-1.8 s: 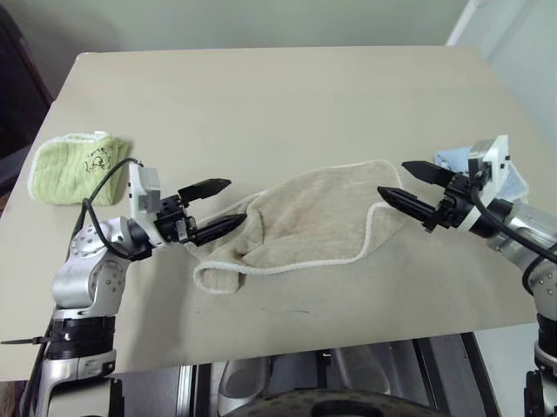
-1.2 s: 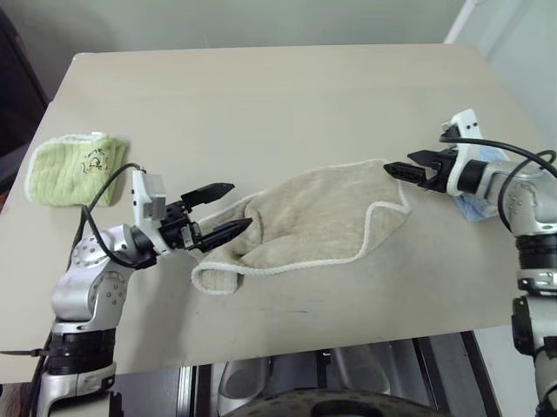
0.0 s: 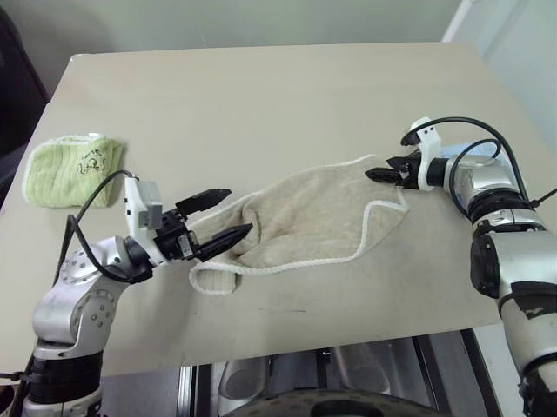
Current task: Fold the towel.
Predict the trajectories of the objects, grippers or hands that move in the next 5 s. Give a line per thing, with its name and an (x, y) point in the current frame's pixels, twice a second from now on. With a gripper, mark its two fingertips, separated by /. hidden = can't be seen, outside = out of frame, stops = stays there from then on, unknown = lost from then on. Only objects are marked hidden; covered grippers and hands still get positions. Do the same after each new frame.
beige towel with white trim: (298, 221) (298, 219) (298, 220) (298, 221) (297, 219) (297, 219) (297, 218) (297, 216) (298, 210) (319, 179) (330, 161)
left gripper: (253, 225)/(232, 191) (252, 222)/(230, 187) (252, 222)/(230, 187) (251, 224)/(229, 190) (250, 227)/(228, 192) (252, 223)/(228, 187) (233, 212)/(206, 181) (208, 200)/(179, 174) (181, 195)/(150, 175) (211, 207)/(186, 189) (232, 212)/(212, 198)
right gripper: (365, 173)/(384, 161) (370, 165)/(382, 159) (365, 166)/(374, 159) (366, 180)/(379, 168) (360, 167)/(371, 157) (360, 174)/(371, 163) (362, 166)/(372, 157) (363, 154)/(372, 145) (364, 133)/(371, 128) (384, 81)/(392, 71) (396, 50)/(406, 36)

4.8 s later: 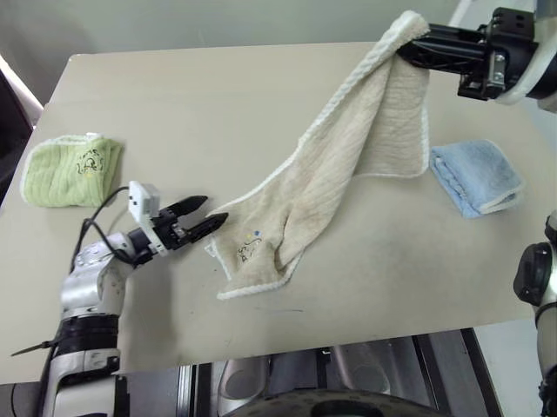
beige towel with white trim: (331, 161) (329, 161) (328, 162) (331, 160) (331, 162) (330, 164) (327, 169) (308, 148) (257, 61) (249, 139) (246, 221)
left gripper: (229, 214)/(208, 197) (233, 211)/(216, 202) (228, 217)/(213, 216) (237, 211)/(224, 213) (238, 206)/(228, 209) (233, 198)/(228, 201) (227, 192)/(224, 195) (183, 125)/(181, 128) (91, 0)/(92, 0) (114, 130)/(111, 133) (117, 228)/(114, 228)
right gripper: (396, 50)/(406, 36) (394, 50)/(404, 36) (389, 54)/(399, 40) (389, 54)/(400, 39) (390, 57)/(400, 42) (389, 61)/(400, 47) (393, 68)/(402, 55) (400, 60)/(408, 51) (397, 30)/(402, 31) (389, 116)/(396, 113) (377, 232)/(385, 227)

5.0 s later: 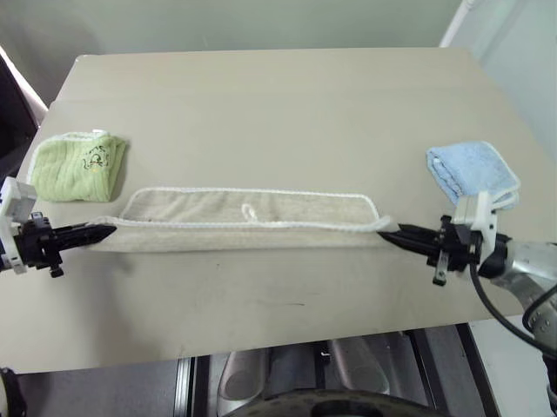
left gripper: (117, 228)/(114, 228) (128, 228)/(125, 228) (140, 205)/(137, 206) (140, 196)/(134, 196) (151, 202)/(129, 193) (145, 186)/(115, 168) (191, 180)/(167, 151) (244, 239)/(232, 206) (252, 263)/(246, 225) (249, 263)/(243, 225) (245, 268)/(241, 230)
right gripper: (377, 232)/(385, 227) (379, 246)/(387, 242) (372, 218)/(379, 214) (358, 207)/(366, 203) (357, 214)/(371, 204) (360, 209)/(378, 188) (379, 189)/(391, 183) (363, 228)/(367, 237) (366, 250)/(373, 260) (367, 241)/(376, 257) (366, 230)/(374, 251)

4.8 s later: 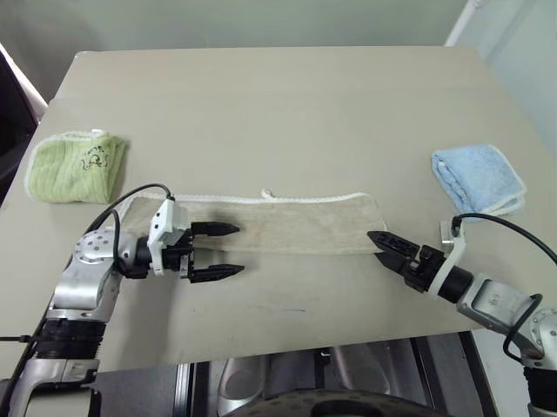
beige towel with white trim: (250, 224) (250, 224) (252, 225) (280, 229) (297, 229) (294, 227) (277, 225) (262, 224) (255, 225) (249, 226) (249, 227)
left gripper: (245, 267)/(240, 229) (245, 269)/(241, 232) (247, 263)/(242, 226) (251, 248)/(244, 211) (252, 238)/(245, 201) (263, 233)/(256, 194) (273, 233)/(266, 193) (277, 235)/(271, 193) (274, 235)/(267, 193) (270, 233)/(262, 192) (269, 231)/(260, 191)
right gripper: (366, 233)/(374, 253) (366, 227)/(374, 249) (366, 239)/(373, 249) (401, 245)/(407, 255) (418, 237)/(424, 245) (396, 227)/(402, 233) (355, 229)/(361, 231) (321, 231)/(328, 228) (303, 240)/(311, 235) (286, 249)/(292, 239) (284, 251)/(286, 226)

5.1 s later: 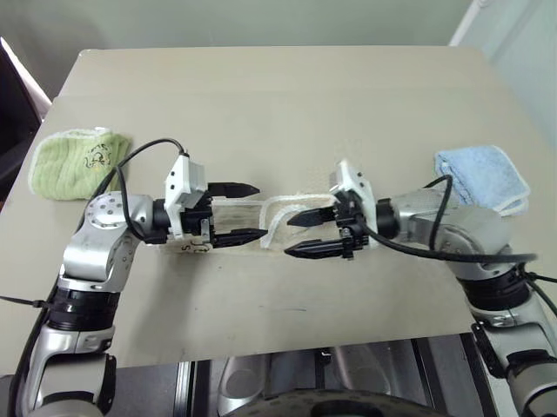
left gripper: (269, 231)/(260, 191) (271, 225)/(262, 184) (272, 222)/(263, 182) (280, 225)/(273, 196) (288, 228)/(284, 214) (295, 239)/(292, 237) (293, 238)/(291, 236) (275, 215)/(270, 197) (202, 208)/(194, 209) (161, 223)/(143, 243) (140, 248)/(131, 267)
right gripper: (284, 251)/(286, 223) (307, 257)/(310, 231) (280, 227)/(288, 202) (288, 222)/(295, 205) (302, 217)/(307, 208) (312, 214)/(315, 213) (313, 208)/(317, 208) (319, 217)/(325, 208) (297, 228)/(306, 204) (278, 232)/(289, 198) (273, 234)/(284, 201)

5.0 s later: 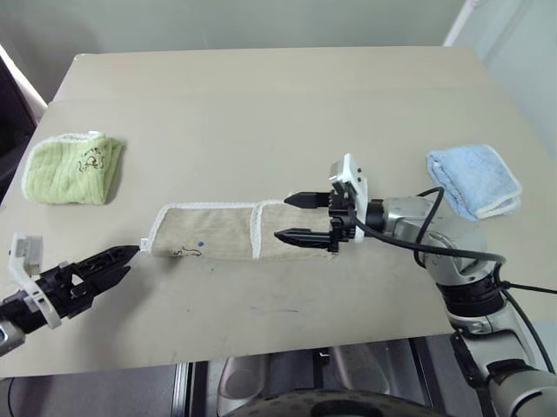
beige towel with white trim: (244, 230) (242, 230) (239, 230) (242, 229) (239, 229) (264, 222) (282, 220) (291, 222) (293, 224) (296, 225) (298, 226)
left gripper: (140, 248)/(131, 267) (166, 229)/(157, 255) (146, 232)/(140, 256) (162, 235)/(156, 253) (162, 239)/(158, 246) (205, 207)/(202, 211) (264, 214)/(260, 216) (290, 225)/(285, 223) (287, 226)/(279, 215) (283, 228)/(272, 207) (285, 225)/(275, 200)
right gripper: (273, 234)/(284, 201) (277, 234)/(288, 202) (277, 233)/(290, 202) (278, 230)/(292, 200) (278, 229)/(292, 199) (294, 223)/(309, 193) (309, 219)/(327, 190) (321, 209)/(340, 185) (324, 200)/(338, 182) (326, 191)/(337, 179) (326, 183)/(330, 178)

